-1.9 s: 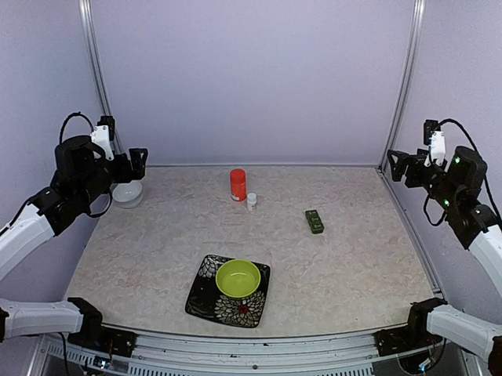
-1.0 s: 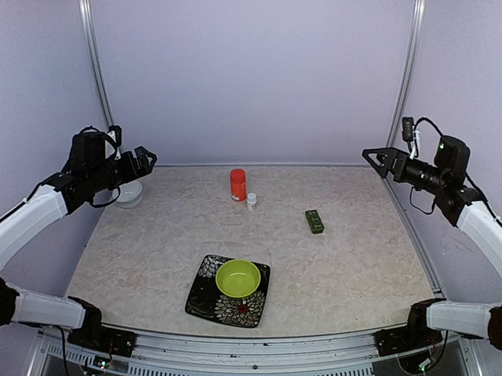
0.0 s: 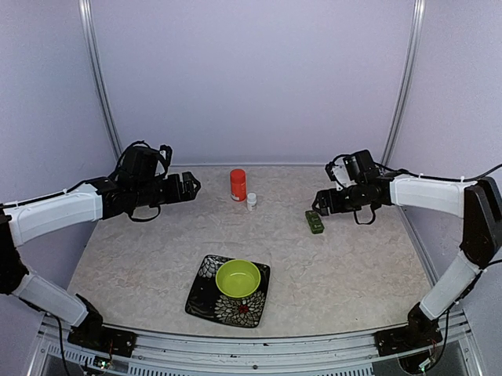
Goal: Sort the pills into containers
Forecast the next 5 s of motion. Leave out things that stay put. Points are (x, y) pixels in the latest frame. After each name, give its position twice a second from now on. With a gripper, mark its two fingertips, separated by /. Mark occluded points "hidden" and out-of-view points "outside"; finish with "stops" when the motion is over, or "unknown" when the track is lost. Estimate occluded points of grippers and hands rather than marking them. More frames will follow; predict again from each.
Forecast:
green pill organizer: (315, 222) (315, 222) (315, 222) (315, 222) (314, 222) (306, 209) (293, 208) (286, 210) (285, 211) (285, 210) (283, 206)
robot's left gripper: (173, 190)/(200, 185) (173, 191)/(200, 186) (174, 192)/(201, 188) (177, 191)/(204, 187) (178, 192)/(205, 188) (205, 197)/(230, 192) (255, 204)/(275, 196) (268, 207)/(280, 201) (272, 208)/(278, 204) (274, 207)/(278, 205) (271, 207)/(274, 205)
robot's right gripper: (312, 207)/(335, 204) (303, 215)/(325, 211) (303, 224)/(323, 219) (306, 229)/(322, 224) (311, 229)/(322, 225) (303, 219)/(312, 213) (285, 218)/(294, 208) (279, 224)/(287, 213) (279, 222)/(287, 211) (272, 231)/(292, 203) (296, 201)/(313, 183)

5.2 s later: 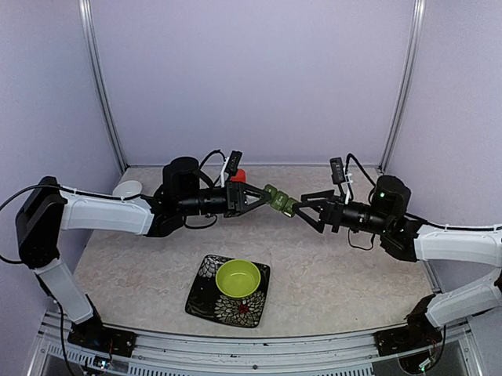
green pill organizer: (281, 201) (282, 193) (284, 193) (285, 194) (285, 194) (283, 195) (277, 209) (272, 222) (271, 224) (270, 226) (270, 228)
robot's left gripper: (269, 199)/(271, 197) (271, 191)/(272, 189) (274, 194)/(276, 192) (275, 194)/(277, 192) (275, 195)/(278, 191) (252, 188)/(264, 191) (244, 200)/(255, 233) (253, 207)/(260, 245) (259, 212)/(262, 240) (260, 215)/(262, 242) (261, 220)/(262, 241)
robot's right gripper: (293, 206)/(301, 198) (291, 200)/(288, 202) (290, 195)/(285, 199) (286, 196)/(284, 199) (285, 197)/(284, 198) (287, 198)/(285, 200) (285, 206)/(283, 210) (274, 223)/(273, 228) (272, 229)/(271, 234) stops

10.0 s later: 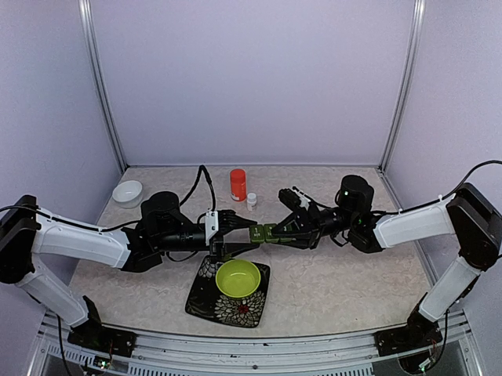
robot's left gripper: (258, 226)/(260, 245) (260, 226)/(262, 244) (261, 226)/(263, 244) (261, 227)/(263, 244) (262, 227)/(264, 244) (263, 225)/(267, 247) (266, 223)/(271, 248) (258, 225)/(263, 248) stops

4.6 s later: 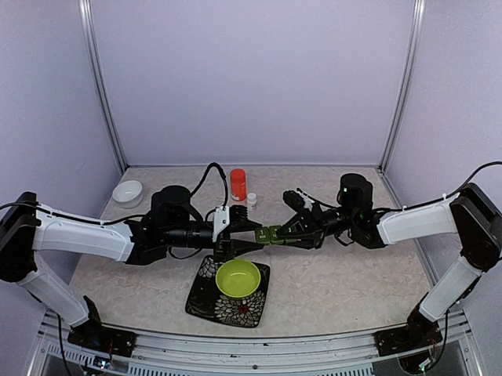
robot's left gripper: (262, 230)/(264, 245) (263, 231)/(265, 245) (263, 229)/(265, 245) (261, 218)/(266, 252) (266, 216)/(273, 251) (269, 212)/(276, 242) (271, 219)/(275, 237) (268, 217)/(273, 241) (260, 204)/(270, 238) (256, 200)/(267, 232) (252, 187)/(269, 214)

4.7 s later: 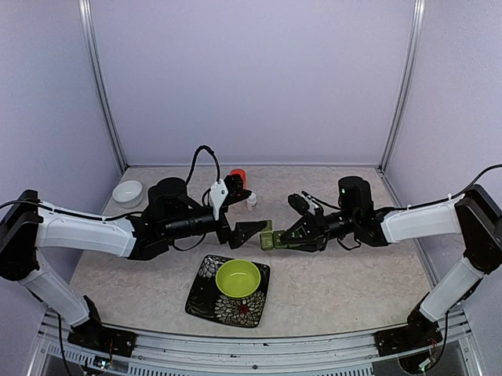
green pill organizer: (279, 239) (280, 238) (280, 237) (280, 236) (286, 227) (288, 229) (288, 230) (294, 234) (299, 234) stops
robot's left gripper: (252, 194)/(267, 223) (256, 192)/(273, 217) (254, 196)/(268, 220) (258, 199)/(269, 223) (231, 184)/(252, 203) (225, 190)/(247, 207) stops
robot's right gripper: (281, 240)/(281, 244) (282, 240)/(282, 244) (282, 237)/(282, 240) (283, 236)/(282, 240) (289, 228)/(288, 231) (289, 230)/(290, 234) (287, 231)/(290, 235) (291, 232)/(297, 239) (307, 228)/(317, 233) (304, 220)/(307, 224) (296, 229)/(298, 233)

